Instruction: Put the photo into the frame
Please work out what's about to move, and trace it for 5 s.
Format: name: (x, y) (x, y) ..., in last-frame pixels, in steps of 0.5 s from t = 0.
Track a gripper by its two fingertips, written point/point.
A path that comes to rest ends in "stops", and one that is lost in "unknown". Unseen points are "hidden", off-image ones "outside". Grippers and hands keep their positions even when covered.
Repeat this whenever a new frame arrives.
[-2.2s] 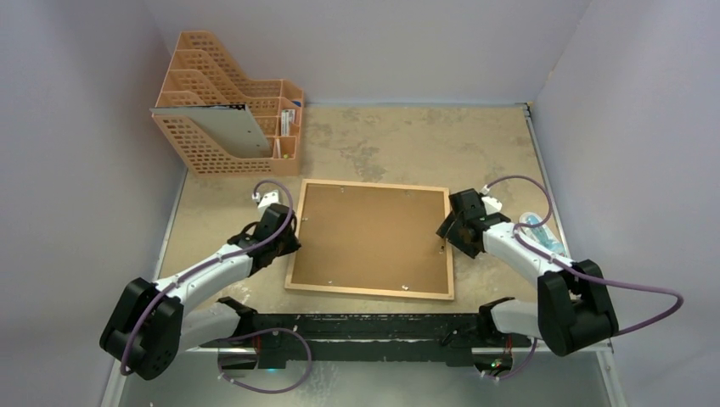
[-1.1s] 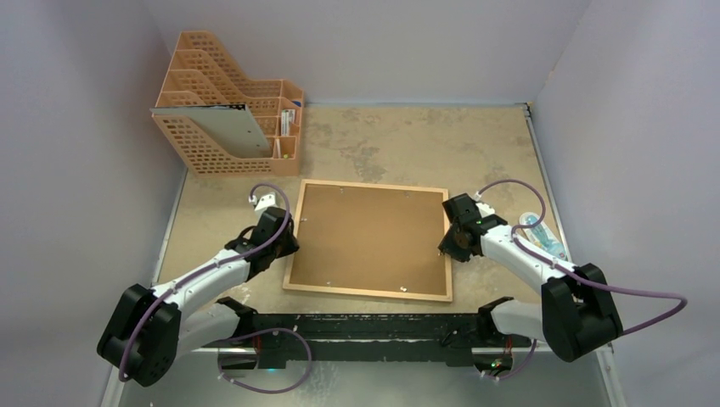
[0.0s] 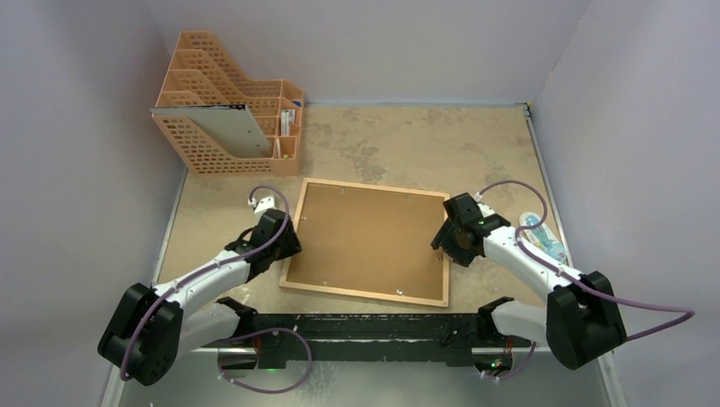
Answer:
robot's right gripper: (436, 248)/(453, 259) (438, 253)/(452, 262) (443, 257)/(448, 260) (437, 240)/(455, 253) (420, 187)/(445, 192) (403, 191)/(424, 178) (401, 195)/(418, 179) (405, 194)/(416, 182) stops

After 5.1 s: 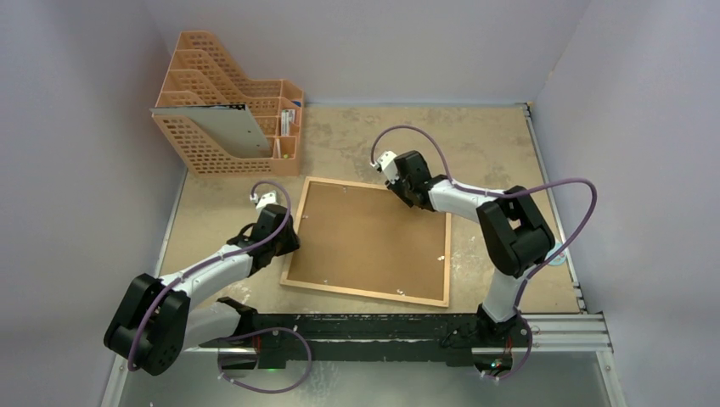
robot's right gripper: (410, 194)/(415, 189) (416, 187)/(417, 187) (414, 185)/(423, 178) (406, 188)/(416, 180) (406, 187)/(412, 181) (407, 187)/(410, 184) (408, 187)/(411, 184) (412, 186)/(416, 182) (405, 179)/(412, 172) (402, 189)/(409, 181) (406, 188)/(412, 181)

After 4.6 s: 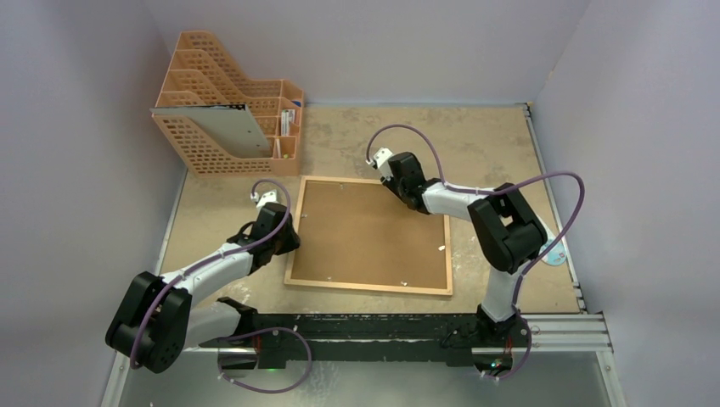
wooden picture frame with photo: (371, 235) (371, 234) (372, 230) (372, 228) (372, 228) (372, 228) (372, 228) (372, 228) (371, 226) (367, 217) (364, 210)
robot's left gripper: (290, 241)/(297, 239) (290, 241)/(297, 239) (291, 240)/(298, 238) (291, 241)/(300, 238) (282, 227)/(300, 221) (251, 210)/(272, 199) (245, 205)/(267, 192) (248, 206)/(270, 194) (252, 207)/(274, 195) (259, 232)/(282, 219) (295, 251)/(314, 239)
robot's right gripper: (405, 188)/(412, 181) (406, 186)/(412, 180) (404, 177)/(410, 173) (406, 176)/(415, 173) (357, 204)/(370, 192) (338, 292)/(342, 273) (358, 292)/(361, 273) (366, 283)/(367, 271) (365, 280)/(365, 276) (348, 263)/(349, 259) (334, 247)/(336, 243)

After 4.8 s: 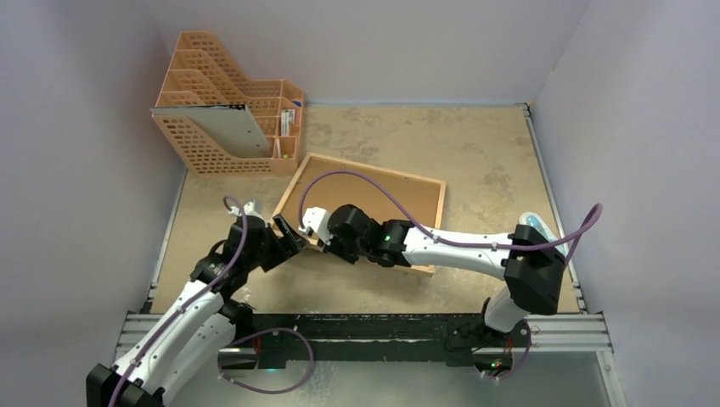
wooden picture frame with photo: (364, 210) (362, 210) (360, 208) (360, 207) (361, 205) (362, 197) (363, 188) (384, 171) (412, 152) (403, 169) (385, 194)
robot's left gripper: (287, 254)/(307, 241) (305, 247)/(318, 234) (310, 235)/(312, 230) (311, 233)/(313, 227) (311, 230)/(313, 224) (292, 223)/(303, 207) (237, 198)/(256, 181) (263, 211)/(284, 196) (284, 217)/(305, 203) (296, 219)/(316, 206) (298, 235)/(319, 223)
robot's right gripper: (336, 248)/(338, 244) (330, 245)/(332, 242) (323, 243)/(326, 237) (327, 251)/(337, 232) (350, 238)/(353, 233) (351, 235)/(354, 228) (352, 197)/(356, 190) (355, 156)/(361, 150) (402, 115)/(409, 113) (440, 129)/(444, 130) (434, 171)/(437, 173)

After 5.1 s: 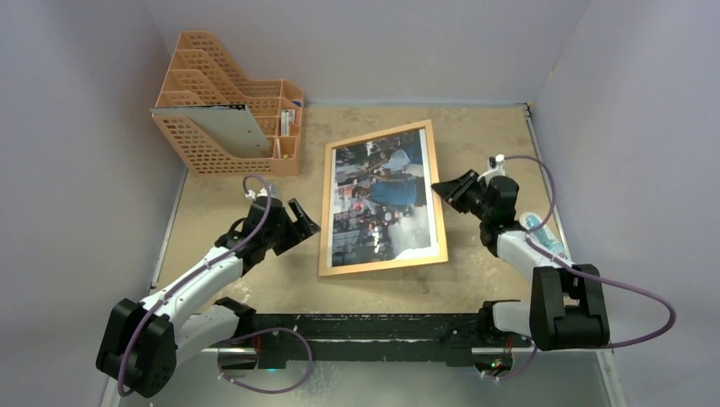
wooden picture frame with photo: (381, 199) (376, 215) (374, 221) (374, 221) (376, 220) (381, 217) (389, 216) (400, 212) stops
robot's left gripper: (297, 240)/(318, 228) (287, 254)/(310, 241) (280, 255)/(305, 244) (303, 273)/(328, 268) (316, 280)/(338, 272) (313, 262)/(334, 252) (307, 228)/(329, 219) (311, 208)/(334, 201) (313, 219)/(336, 212) (321, 221)/(343, 213) (319, 209)/(342, 203)
robot's right gripper: (433, 186)/(436, 188) (429, 218)/(432, 221) (442, 196)/(460, 210) (430, 136)/(450, 143) (415, 150)/(433, 152) (421, 162)/(440, 162) (432, 188)/(448, 192) (427, 199)/(442, 206) (447, 159)/(470, 170) (447, 177)/(470, 185) (450, 185)/(469, 194)

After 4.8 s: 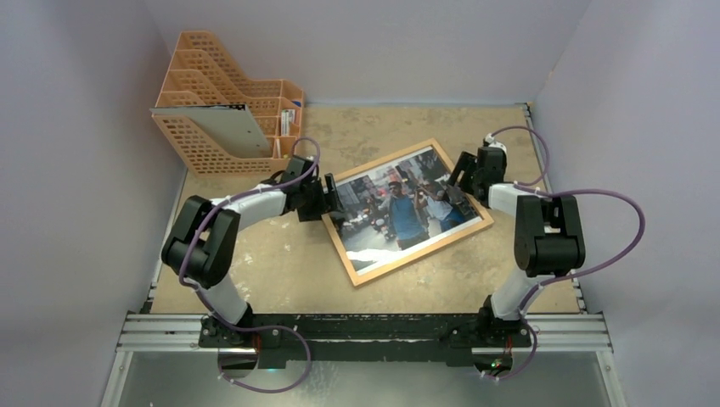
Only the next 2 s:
robot's left gripper: (322, 216)/(344, 209) (313, 201)/(337, 196) (291, 185)/(321, 179) (257, 171)/(292, 165) (204, 181)/(244, 173)
robot's right gripper: (449, 179)/(470, 187) (448, 193)/(466, 203) (482, 172)/(501, 184) (511, 159)/(545, 174) (563, 147)/(605, 169)

